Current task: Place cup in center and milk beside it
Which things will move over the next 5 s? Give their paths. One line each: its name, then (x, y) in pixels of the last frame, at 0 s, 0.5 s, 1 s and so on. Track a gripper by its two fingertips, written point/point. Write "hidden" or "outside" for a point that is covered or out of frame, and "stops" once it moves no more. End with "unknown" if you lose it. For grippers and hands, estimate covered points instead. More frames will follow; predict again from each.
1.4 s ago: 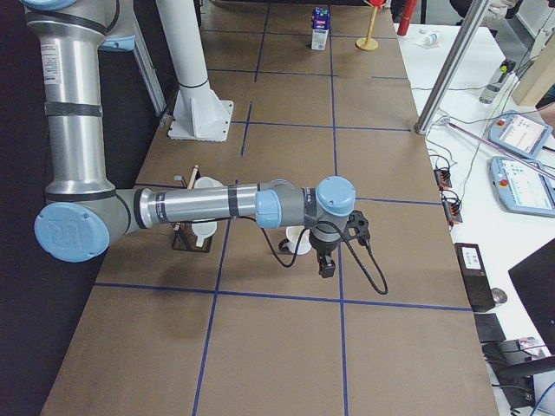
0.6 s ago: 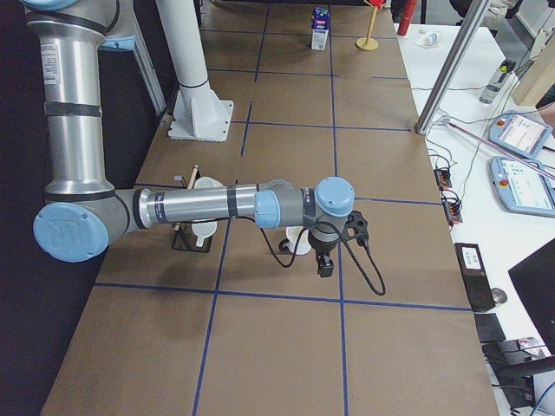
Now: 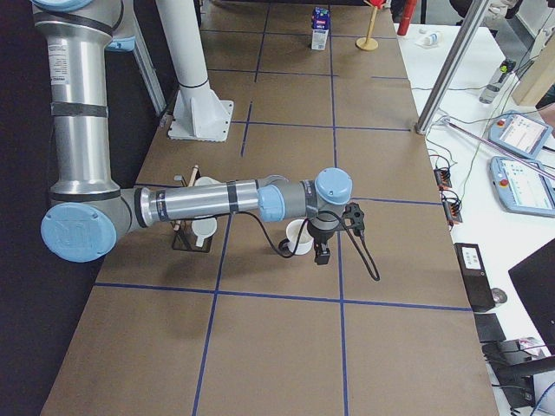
white cup with dark handle: (298, 239) (299, 239) (299, 240) (300, 240) (306, 184) (312, 121) (317, 117) (323, 119) stops
left gripper: (318, 264)/(326, 263) (310, 261)/(318, 260) (303, 258)/(309, 257) (295, 254)/(301, 254) (296, 196)/(302, 195) (299, 131)/(303, 128) (305, 124)/(309, 121) (311, 123)/(315, 120) (314, 124)/(318, 121) (311, 128)/(315, 125) (309, 129)/(313, 126)

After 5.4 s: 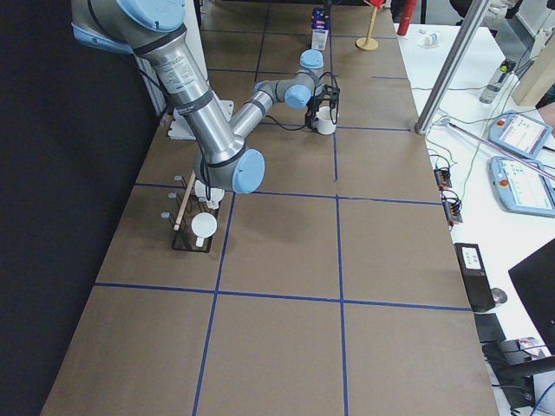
blue and white milk carton: (320, 29) (325, 39) (331, 49) (331, 68) (329, 89) (329, 96) stops
left gripper: (308, 128)/(311, 126) (307, 135)/(311, 134) (306, 142)/(310, 142) (305, 145)/(309, 145) (304, 147)/(309, 147) (305, 147)/(309, 147) (307, 146)/(311, 146) (312, 165)/(317, 165) (313, 208)/(319, 208) (314, 240)/(321, 240) (315, 254)/(322, 254)
right gripper: (325, 16)/(329, 13) (331, 25)/(334, 23) (336, 35)/(339, 32) (336, 54)/(339, 51) (334, 76)/(337, 73) (336, 78)/(340, 75) (341, 70)/(345, 68) (344, 36)/(348, 34) outside outside outside

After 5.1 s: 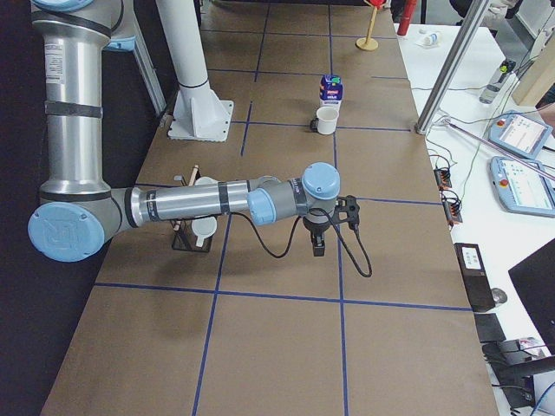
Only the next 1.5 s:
left gripper: (316, 256)/(323, 256) (314, 267)/(322, 266) (313, 277)/(321, 276) (312, 285)/(320, 284)

